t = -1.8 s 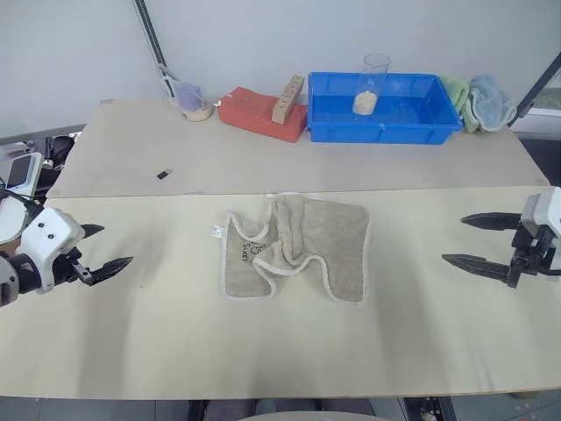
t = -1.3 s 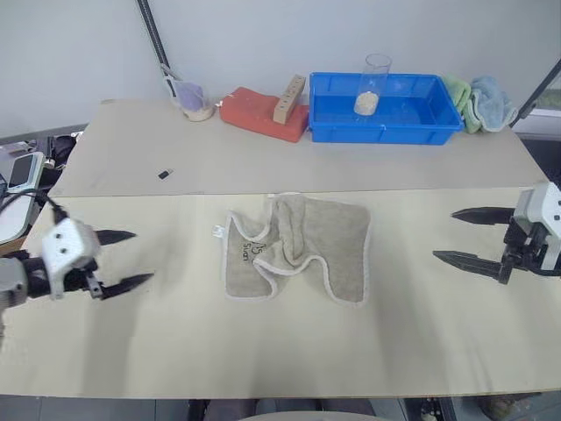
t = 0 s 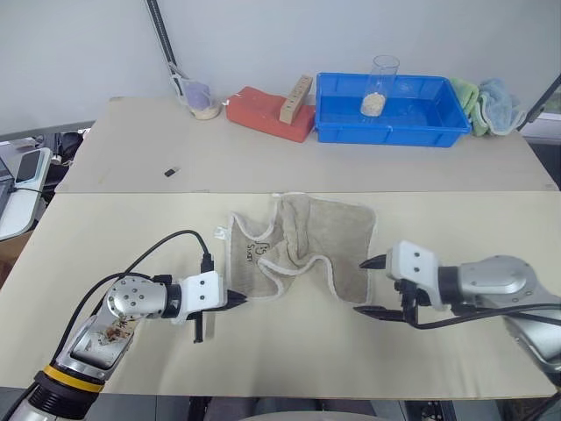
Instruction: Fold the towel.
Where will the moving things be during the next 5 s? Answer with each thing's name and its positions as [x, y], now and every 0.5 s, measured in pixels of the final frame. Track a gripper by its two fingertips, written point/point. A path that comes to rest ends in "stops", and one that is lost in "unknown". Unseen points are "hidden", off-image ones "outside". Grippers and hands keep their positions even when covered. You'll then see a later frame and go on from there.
beige towel with white trim: [298, 246] [297, 245] [302, 250] [329, 185] [324, 202] [312, 244] [313, 243] [312, 240] stops
left gripper: [246, 296]/[247, 301] [235, 295]/[236, 299] [208, 274]/[208, 277] [190, 165]/[190, 168] [184, 207]/[184, 211] [185, 256]/[185, 259] [200, 226]/[200, 229] [201, 204]/[212, 215] [200, 194]/[217, 219] [238, 215]/[243, 253] [257, 228]/[256, 273]
right gripper: [359, 266]/[352, 308] [356, 282]/[352, 302] [396, 274]/[394, 278] [473, 163]/[472, 165] [469, 198]/[468, 201] [442, 253]/[442, 256] [434, 235]/[434, 237] [437, 215]/[425, 224] [457, 199]/[426, 213] [450, 231]/[418, 239] [437, 251]/[421, 254]

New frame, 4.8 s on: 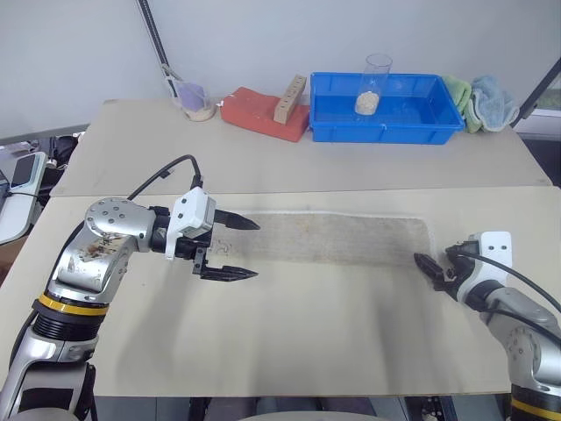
beige towel with white trim: [310, 238] [308, 238] [285, 234] [276, 235] [276, 235] [278, 235] [286, 234] [301, 232] [331, 230] [331, 234] [328, 234]
left gripper: [260, 228]/[259, 274] [248, 223]/[248, 268] [225, 205]/[229, 250] [212, 208]/[225, 244] [180, 230]/[209, 238] [192, 251]/[212, 246] [218, 234]/[221, 233] [244, 206]/[246, 210] [362, 215]/[366, 218] [359, 215]/[370, 241] [327, 210]/[340, 253]
right gripper: [445, 250]/[414, 254] [414, 243]/[413, 245] [342, 211]/[340, 214] [297, 221]/[291, 230] [292, 205]/[276, 234] [286, 212]/[275, 246] [303, 217]/[296, 253] [337, 217]/[330, 253] [393, 247]/[383, 282] [406, 227]/[387, 259] [395, 215]/[377, 237]

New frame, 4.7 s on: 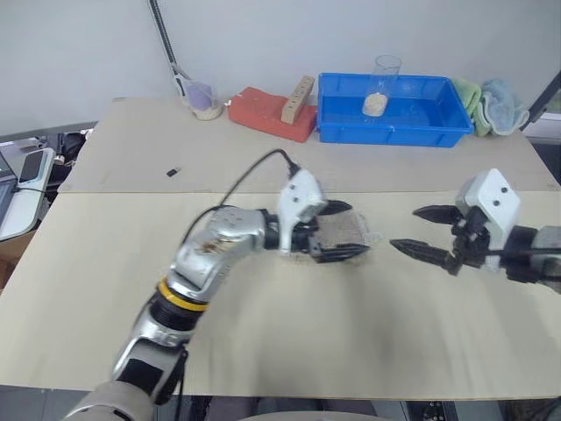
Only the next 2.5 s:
beige towel with white trim: [330, 235] [327, 233] [324, 232] [358, 211] [374, 208] [375, 208]
left gripper: [353, 207]/[370, 248] [309, 212]/[320, 257] [266, 217]/[270, 265] [252, 216]/[257, 263] [201, 221]/[214, 261] [161, 227]/[181, 262]
right gripper: [412, 212]/[389, 241] [383, 217]/[369, 234] [355, 221]/[349, 226] [382, 207]/[379, 208] [415, 204]/[401, 222] [436, 208]/[415, 238]

